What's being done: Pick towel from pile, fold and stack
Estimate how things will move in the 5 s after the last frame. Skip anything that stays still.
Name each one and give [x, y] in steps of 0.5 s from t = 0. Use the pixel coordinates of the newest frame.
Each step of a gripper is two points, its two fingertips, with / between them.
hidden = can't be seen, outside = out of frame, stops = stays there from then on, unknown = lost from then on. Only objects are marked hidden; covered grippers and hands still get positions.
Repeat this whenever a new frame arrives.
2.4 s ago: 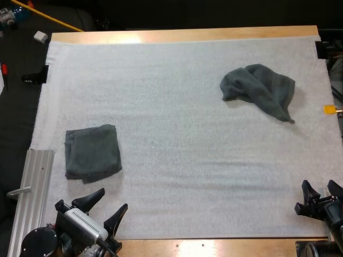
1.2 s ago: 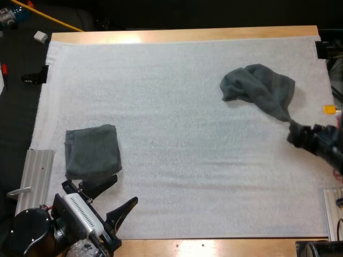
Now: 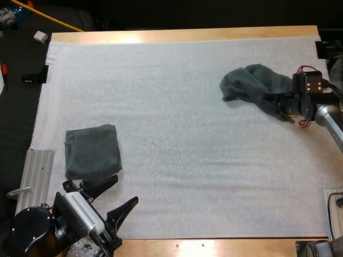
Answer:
right gripper: [263, 97]/[271, 104] [266, 91]/[272, 95] [262, 90]/[268, 93] [254, 92]/[260, 95] [245, 94]/[252, 98] [241, 96]/[248, 99] [241, 97]/[247, 99] [243, 94]/[248, 95] [246, 89]/[249, 92] [240, 95]/[247, 97] [238, 102]/[247, 97]

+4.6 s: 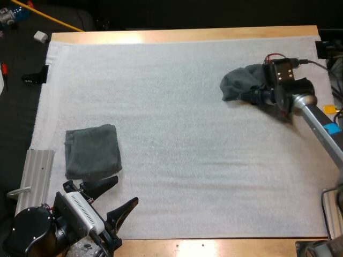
dark gray towel: [260, 90] [260, 90] [259, 90] [262, 90] [232, 150] [221, 162] [200, 156] stops
left gripper: [117, 177]/[138, 199] [117, 178]/[138, 200] [117, 179]/[138, 200] [117, 179]/[138, 200] [117, 179]/[138, 200] [117, 180]/[138, 201] [117, 180]/[138, 201] [118, 182]/[138, 202] [118, 189]/[137, 208] [117, 199]/[136, 217] [117, 200]/[136, 218]
right gripper: [239, 96]/[247, 97] [237, 103]/[248, 96] [238, 102]/[242, 99] [245, 94]/[246, 91] [227, 159]/[225, 155] [211, 173]/[209, 170] [197, 140]/[199, 134] [209, 143]/[218, 132] [212, 161]/[220, 152] [209, 172]/[218, 167] [208, 175]/[214, 172]

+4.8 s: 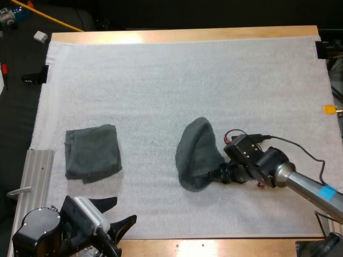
dark gray towel: [200, 156] [202, 155] [203, 153] [207, 152] [209, 152] [210, 152] [210, 152] [210, 152] [210, 152] [216, 152] [222, 153]
left gripper: [117, 200]/[136, 217] [117, 200]/[136, 218] [117, 200]/[136, 218] [117, 199]/[136, 217] [117, 199]/[136, 217] [117, 199]/[136, 217] [117, 199]/[136, 217] [117, 199]/[136, 217] [117, 199]/[136, 217] [123, 192]/[141, 210] [150, 188]/[155, 206]
right gripper: [208, 175]/[217, 172] [207, 175]/[211, 172] [217, 171]/[218, 167] [226, 175]/[228, 170] [235, 180]/[242, 172] [236, 180]/[244, 175] [235, 178]/[244, 177] [232, 177]/[237, 177] [233, 176]/[234, 173] [241, 176]/[242, 173] [247, 176]/[248, 173]

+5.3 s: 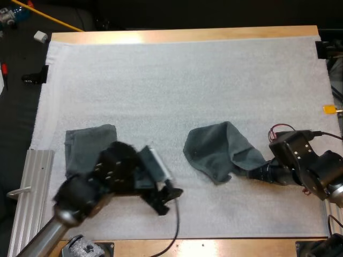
dark gray towel: [222, 153] [222, 153] [222, 153] [222, 153] [223, 153] [222, 156] [219, 162] [216, 168] [213, 173] [211, 176] [206, 193]
left gripper: [182, 192]/[167, 211] [195, 186]/[184, 203] [208, 181]/[202, 195] [214, 181]/[211, 192] [214, 186]/[213, 192] [209, 190]/[207, 193] [195, 194]/[193, 197] [182, 198]/[180, 202] [177, 201]/[174, 205] [172, 206]/[168, 210] [162, 214]/[158, 219]
right gripper: [247, 176]/[248, 172] [247, 176]/[248, 172] [246, 176]/[247, 172] [246, 176]/[247, 172] [246, 176]/[247, 172] [249, 176]/[250, 173] [255, 177]/[256, 173] [261, 179]/[263, 174] [261, 182]/[262, 177] [260, 185]/[260, 181] [258, 201]/[259, 197]

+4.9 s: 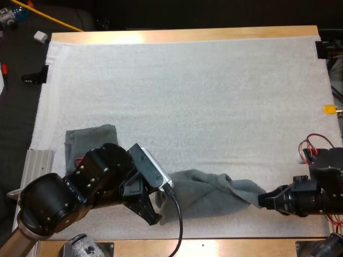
dark gray towel: [206, 195] [206, 181] [194, 147] [196, 161] [197, 175] [196, 185] [192, 154] [188, 140] [190, 136] [193, 132] [193, 132]
left gripper: [161, 216]/[158, 221] [162, 203]/[158, 208] [167, 157]/[165, 161] [164, 174]/[161, 180] [160, 192]/[156, 198] [152, 202]/[148, 208] [165, 170]/[161, 175] [164, 140]/[162, 144] [163, 128]/[163, 134] [163, 115]/[165, 123] [156, 118]/[156, 128]
right gripper: [258, 202]/[259, 198] [256, 198]/[257, 193] [219, 157]/[220, 154] [226, 172]/[227, 168] [233, 187]/[234, 183] [236, 201]/[237, 198] [218, 163]/[219, 160] [226, 127]/[227, 130] [222, 116]/[225, 120] [218, 106]/[223, 111] [225, 114]/[232, 117]

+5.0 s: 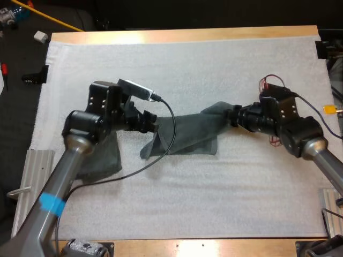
dark gray towel: [193, 132] [193, 132] [193, 132] [193, 132] [193, 132] [193, 132] [192, 132] [195, 140] [201, 148] stops
left gripper: [156, 118]/[156, 128] [146, 138]/[145, 153] [145, 159]/[142, 172] [144, 169]/[141, 181] [144, 170]/[141, 182] [144, 170]/[141, 182] [144, 170]/[141, 182] [145, 168]/[142, 180] [152, 167]/[149, 178] [166, 168]/[165, 180] [179, 170]/[181, 182]
right gripper: [225, 114]/[232, 117] [230, 136]/[237, 135] [218, 156]/[227, 154] [207, 160]/[216, 160] [199, 149]/[205, 155] [199, 141]/[202, 146] [201, 140]/[203, 143] [211, 159]/[212, 160] [218, 171]/[220, 172] stops

